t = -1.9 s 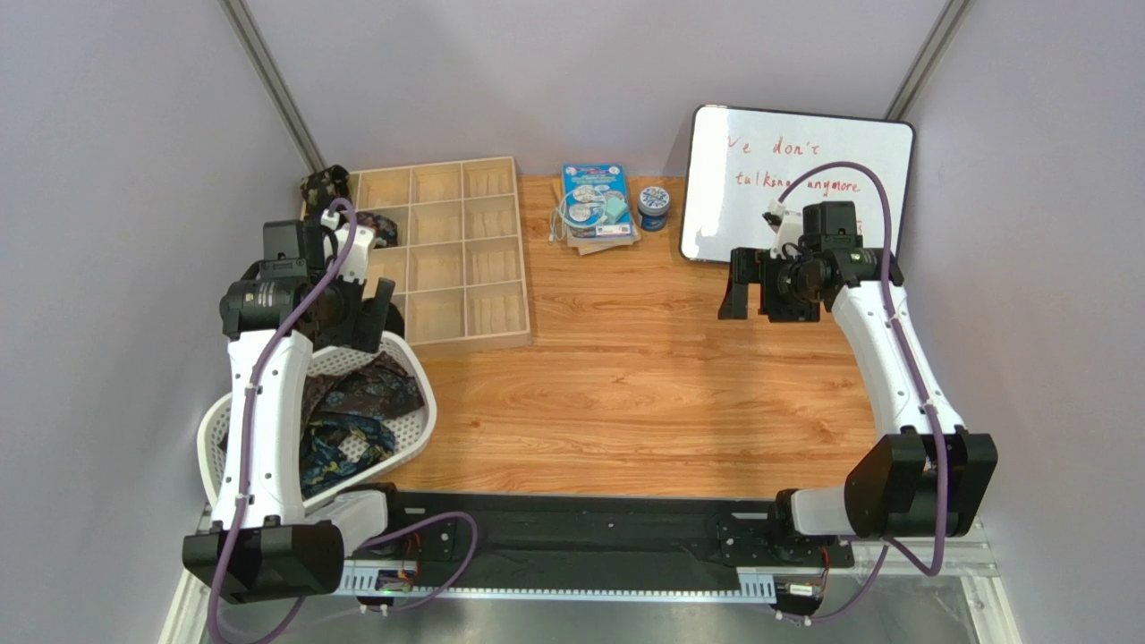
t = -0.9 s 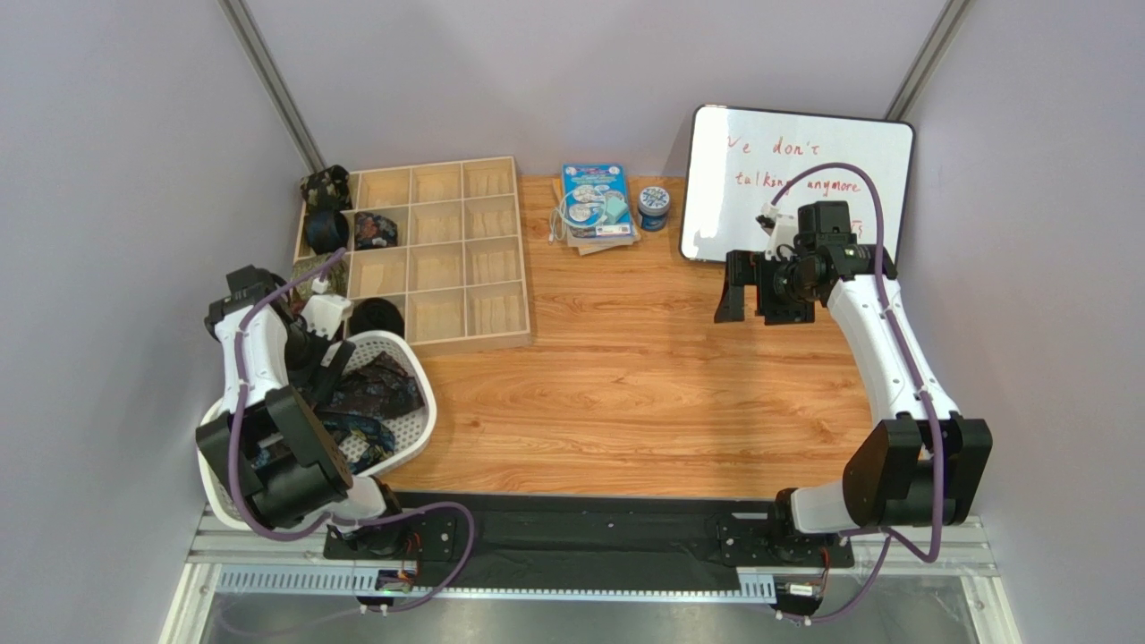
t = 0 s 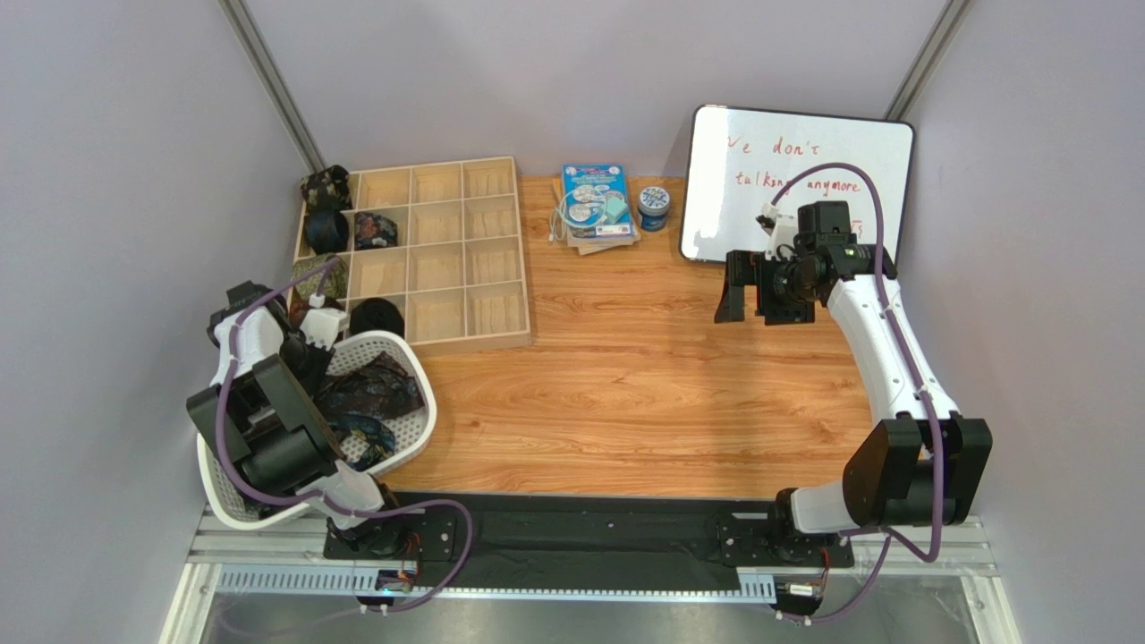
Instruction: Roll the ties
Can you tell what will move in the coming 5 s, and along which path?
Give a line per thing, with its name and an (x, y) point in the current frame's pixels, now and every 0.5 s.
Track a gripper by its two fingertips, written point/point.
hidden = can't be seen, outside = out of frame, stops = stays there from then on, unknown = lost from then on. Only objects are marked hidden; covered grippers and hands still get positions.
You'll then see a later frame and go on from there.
dark brown patterned tie: (354, 388) (345, 381) (319, 351) (415, 294) (504, 203) (588, 254) (619, 381) (620, 385) (688, 388) (701, 388) (701, 388)
dark tie with blue motifs: (370, 397) (367, 397) (363, 395) (363, 395) (363, 395) (326, 400) (286, 404) stops
robot's left gripper: (308, 407)/(313, 409) (280, 370)/(280, 370) (269, 298)/(269, 298) (401, 188)/(401, 188) (523, 97)/(523, 97) (522, 149)/(522, 149) (466, 385)/(466, 385) (469, 377)/(469, 377) (504, 353)/(503, 388) (498, 384)/(496, 422) (521, 373)/(519, 419)
robot's right gripper: (718, 320)/(765, 321) (717, 319)/(764, 321) (715, 318)/(762, 320) (712, 315)/(757, 317) (730, 307)/(777, 308) (724, 302)/(768, 300) (695, 370)/(730, 350) (707, 386)/(712, 381) (857, 412)/(857, 412) (822, 373)/(836, 366) (782, 408)/(792, 401)

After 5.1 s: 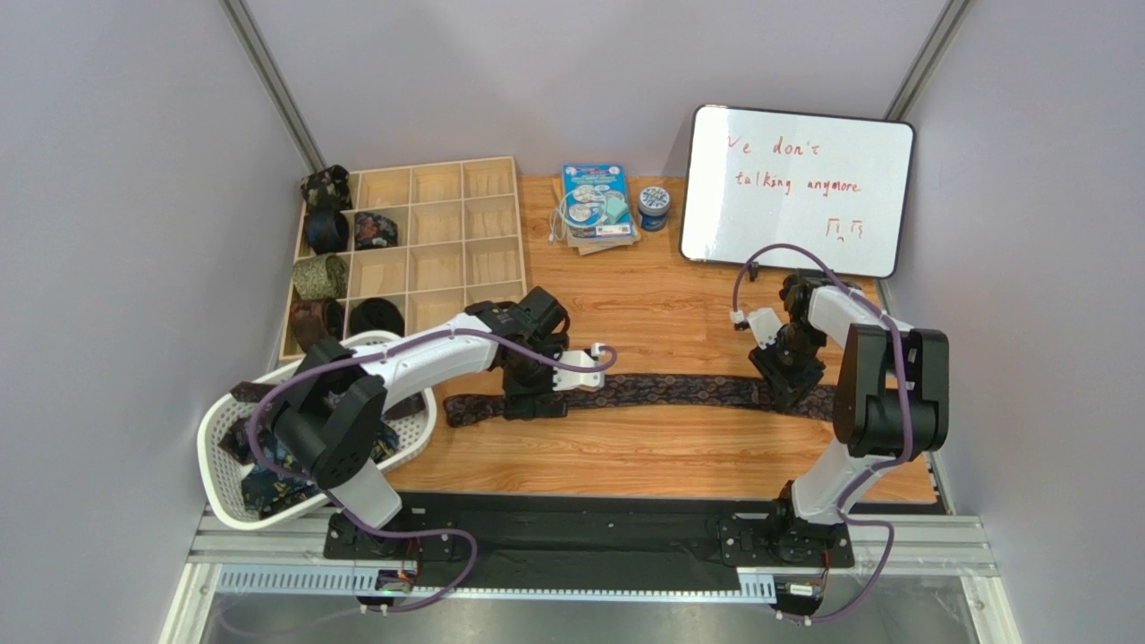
robot's left gripper: (531, 373)/(529, 419) (578, 372)/(577, 409) (577, 377)/(574, 410) (506, 349)/(513, 389) (464, 400)/(466, 412) (498, 378)/(499, 410) (491, 367)/(492, 407) (477, 347)/(488, 392) (466, 320)/(487, 367) (478, 358)/(479, 404) (486, 368)/(481, 408)
robot's right gripper: (783, 409)/(793, 402) (797, 403)/(803, 398) (806, 390)/(814, 380) (730, 367)/(743, 338) (716, 387)/(720, 377) (742, 394)/(751, 373) (687, 387)/(702, 345) (638, 406)/(646, 365) (640, 400)/(643, 380) (642, 410)/(644, 396) (630, 400)/(638, 375)

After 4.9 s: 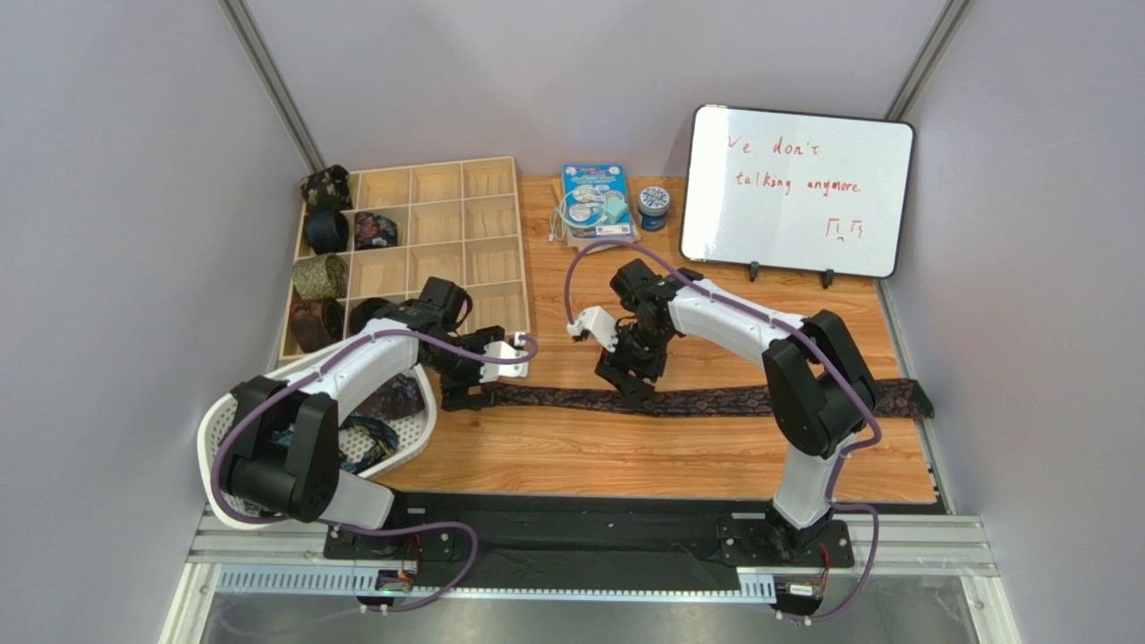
robot's left gripper: (485, 367)/(480, 409) (487, 373)/(483, 406) (487, 381)/(485, 400) (511, 373)/(509, 387) (545, 371)/(543, 383) (553, 370)/(552, 382) (557, 370)/(556, 382) (551, 351)/(553, 392) (548, 368)/(545, 414) (552, 375)/(547, 409) (553, 374)/(548, 405)
robot's right gripper: (632, 406)/(640, 380) (608, 398)/(616, 392) (586, 404)/(590, 404) (581, 400)/(586, 400) (566, 381)/(578, 384) (555, 370)/(568, 378) (554, 371)/(565, 380) (562, 379)/(562, 379) (570, 382)/(570, 382) stops

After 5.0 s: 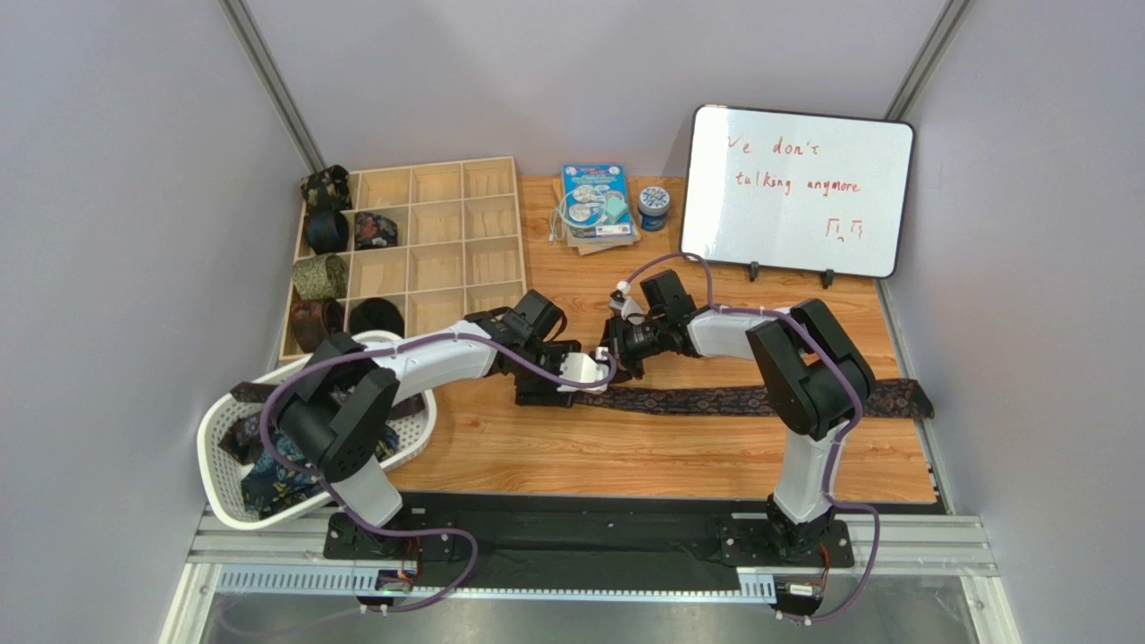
dark brown patterned tie: (733, 401) (733, 401) (737, 401) (739, 401) (743, 401) (756, 402) stops
robot's left gripper: (553, 373)/(548, 404) (559, 373)/(557, 392) (564, 386)/(562, 394) (566, 390)/(565, 399) (556, 340)/(565, 392) (570, 370)/(584, 416) (593, 380)/(604, 426) (599, 390)/(609, 433) (599, 408)/(605, 429) (593, 396)/(602, 425) (580, 403)/(587, 426)
robot's right gripper: (579, 383)/(579, 383) (584, 387)/(584, 387) (583, 387)/(589, 392) (588, 391)/(591, 393) (610, 407)/(610, 407) (626, 414)/(626, 414) (631, 413)/(631, 413) (633, 410)/(633, 410) (614, 400)/(614, 400) (623, 407)/(623, 407) (629, 406)/(629, 406)

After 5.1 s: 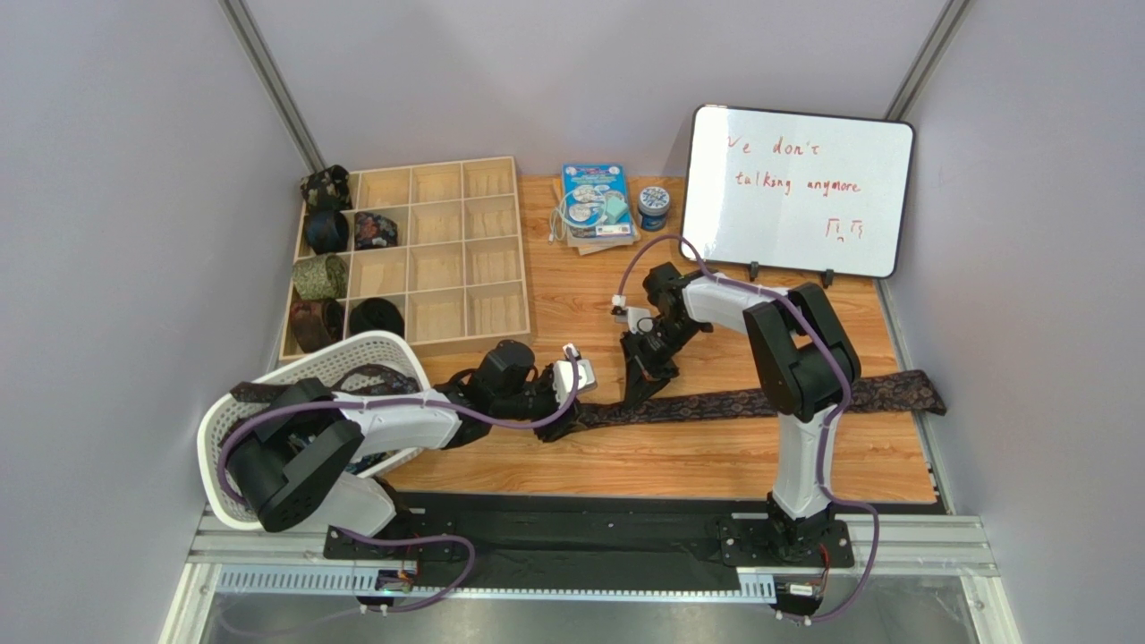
robot's left gripper: (579, 405)/(586, 426) (597, 401)/(601, 412) (600, 408)/(603, 418) (603, 407)/(605, 418) (593, 397)/(601, 427) (590, 406)/(594, 427) (617, 400)/(619, 413) (624, 405)/(627, 417) (626, 406)/(628, 418) (626, 406)/(628, 420) (604, 402)/(610, 434)
robot's right gripper: (629, 406)/(629, 406) (625, 406)/(627, 406) (624, 397)/(638, 401) (613, 406)/(628, 409) (627, 413)/(627, 413) (627, 414)/(627, 414) (626, 416)/(626, 416) (629, 415)/(629, 415) (640, 397)/(653, 401) (633, 407)/(636, 408) (646, 415)/(646, 415)

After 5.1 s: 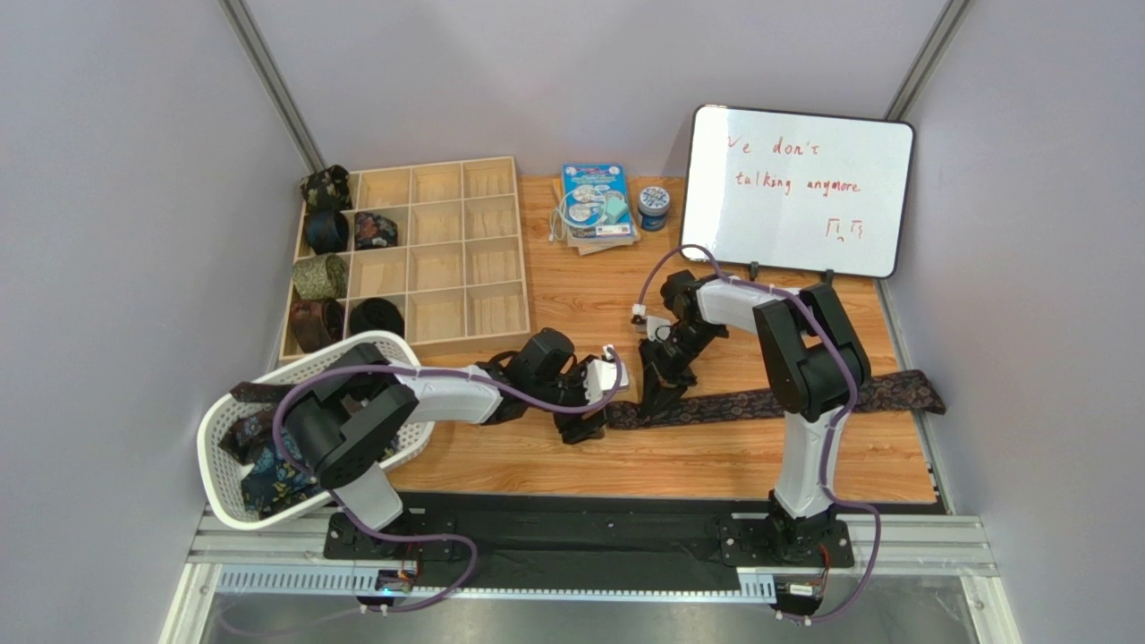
robot's left gripper: (597, 403)/(604, 436) (611, 402)/(618, 429) (633, 400)/(638, 421) (607, 408)/(616, 439) (623, 404)/(627, 420) (642, 406)/(645, 419) (643, 407)/(646, 421) (648, 408)/(650, 421) stops
robot's right gripper: (646, 416)/(646, 416) (644, 418)/(644, 418) (643, 420)/(643, 420) (643, 420)/(643, 420) (642, 420)/(642, 420) (642, 421)/(642, 421) (642, 422)/(642, 422) (648, 421)/(649, 421) (659, 415)/(662, 416) (661, 393)/(671, 395) (657, 408)/(667, 410)

